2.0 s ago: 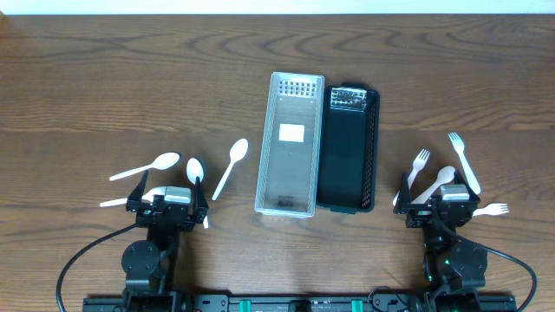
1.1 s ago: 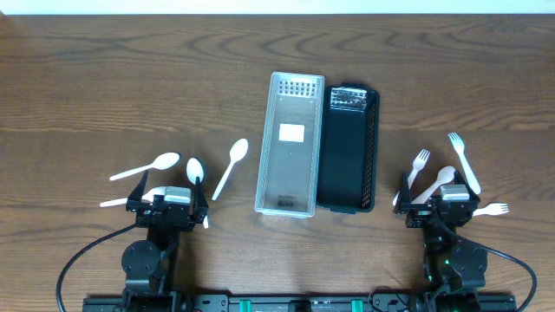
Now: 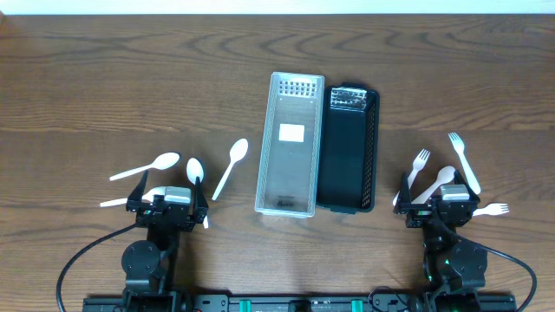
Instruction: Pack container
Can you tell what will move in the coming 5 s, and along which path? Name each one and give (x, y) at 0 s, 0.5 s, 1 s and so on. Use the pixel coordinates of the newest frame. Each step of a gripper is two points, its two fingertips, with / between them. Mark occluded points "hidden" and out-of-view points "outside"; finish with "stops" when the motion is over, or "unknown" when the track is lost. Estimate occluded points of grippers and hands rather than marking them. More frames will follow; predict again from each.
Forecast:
robot's left gripper: (148, 172)/(195, 179) (148, 172)/(195, 179) (147, 171)/(195, 177) (135, 173)/(186, 173) (144, 155)/(192, 154) stops
robot's right gripper: (405, 173)/(454, 172) (404, 173)/(454, 172) (398, 174)/(443, 174) (402, 151)/(450, 151) (411, 128)/(425, 129) (406, 125)/(406, 125) (381, 121)/(381, 121) (372, 119)/(373, 119) (371, 123)/(392, 125) (405, 146)/(436, 158) (407, 158)/(435, 173)

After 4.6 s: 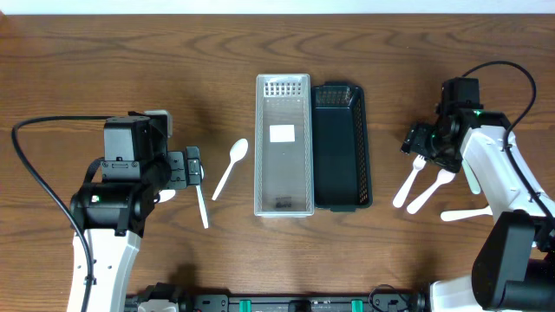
white plastic fork: (411, 178) (411, 178) (411, 178) (412, 177) (413, 175) (381, 151) (347, 149) (338, 157) stops
robot's right gripper: (407, 147)/(437, 160) (405, 163)/(434, 177) (404, 166)/(428, 178) (413, 169)/(418, 172) (415, 170)/(418, 171) (390, 116)/(393, 117) (334, 137)/(344, 136) (362, 105)/(390, 107) (437, 144)/(468, 164) (432, 160)/(460, 181) (430, 163)/(457, 183)

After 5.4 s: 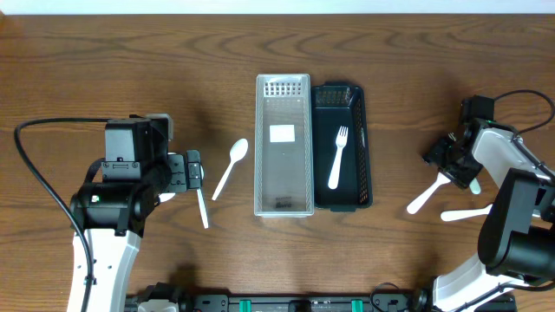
white thick-handled spoon: (432, 189) (426, 173) (419, 158) (413, 142) (345, 164) (344, 171) stops
robot's right gripper: (432, 164)/(453, 180) (436, 167)/(449, 176) (439, 175)/(447, 181) (413, 108)/(424, 112) (338, 132)/(351, 133) (344, 106)/(382, 104) (455, 98)/(501, 102) (449, 135)/(483, 138) (440, 148)/(472, 150) (441, 146)/(464, 147) (447, 145)/(458, 146)

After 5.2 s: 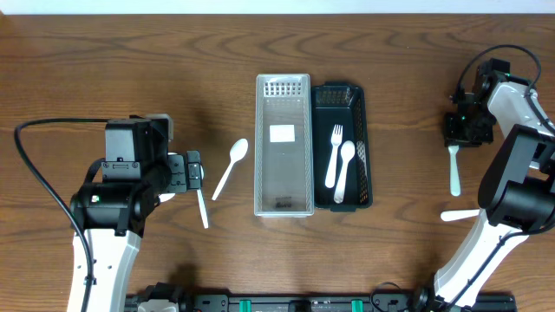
pale mint plastic fork: (454, 163) (450, 163) (414, 133) (365, 135) (341, 155) stops
robot's right gripper: (449, 145)/(457, 145) (449, 144)/(457, 146) (417, 96)/(427, 96) (338, 113)/(347, 113) (333, 117)/(350, 116) (461, 113)/(478, 134) (512, 168)/(519, 210) (499, 192)/(503, 227) (499, 193)/(504, 227) (495, 199)/(500, 231) (497, 207)/(500, 225)

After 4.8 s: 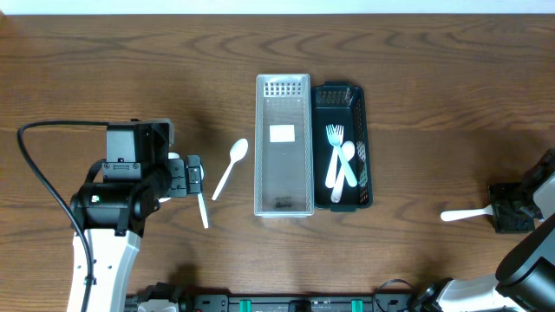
white plastic fork: (475, 212) (475, 214) (454, 204) (401, 177) (348, 149) (336, 176) stops
robot's left gripper: (149, 167)/(196, 166) (149, 167)/(196, 166) (149, 167)/(196, 166) (149, 167)/(196, 166) (149, 167)/(196, 166) (149, 167)/(196, 166) (164, 153)/(213, 158) (205, 139)/(246, 151) (198, 149)/(235, 160) (202, 157)/(237, 170) (212, 156)/(245, 171)
robot's right gripper: (497, 205)/(500, 227) (497, 210)/(499, 222) (496, 211)/(498, 219) (455, 116)/(463, 122) (343, 119)/(352, 120) (331, 134)/(353, 134) (396, 76)/(439, 83) (445, 107)/(488, 125) (437, 116)/(480, 134) stops

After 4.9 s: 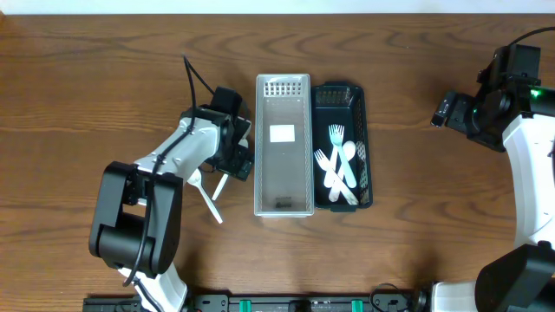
white thin-handled spoon: (231, 167) (231, 167) (231, 167) (232, 160) (235, 141) (256, 144) (286, 172) stops
robot's left gripper: (210, 156)/(244, 171) (218, 160)/(247, 173) (227, 166)/(237, 170) (227, 165)/(231, 167) (225, 152)/(225, 152) (271, 131)/(272, 132) (280, 164)/(290, 166) (228, 142)/(274, 149) (156, 169)/(196, 149) (177, 190)/(213, 172) (183, 196)/(218, 179)

